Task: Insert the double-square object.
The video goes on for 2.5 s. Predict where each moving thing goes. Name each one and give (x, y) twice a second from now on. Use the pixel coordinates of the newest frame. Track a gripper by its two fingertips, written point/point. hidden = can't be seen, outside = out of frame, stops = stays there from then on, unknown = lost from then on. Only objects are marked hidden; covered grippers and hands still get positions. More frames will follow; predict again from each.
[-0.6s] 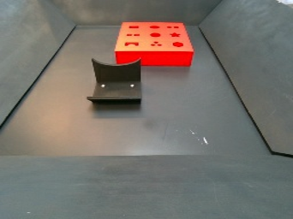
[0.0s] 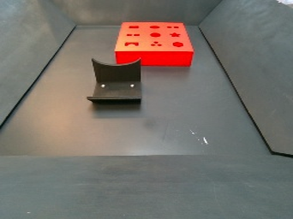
red double-square peg: hidden (139, 5) (132, 11) (129, 16) (131, 19) (131, 29)
robot gripper: outside outside outside (121, 12)/(137, 11) (122, 16)/(138, 16) (123, 27)/(137, 26)

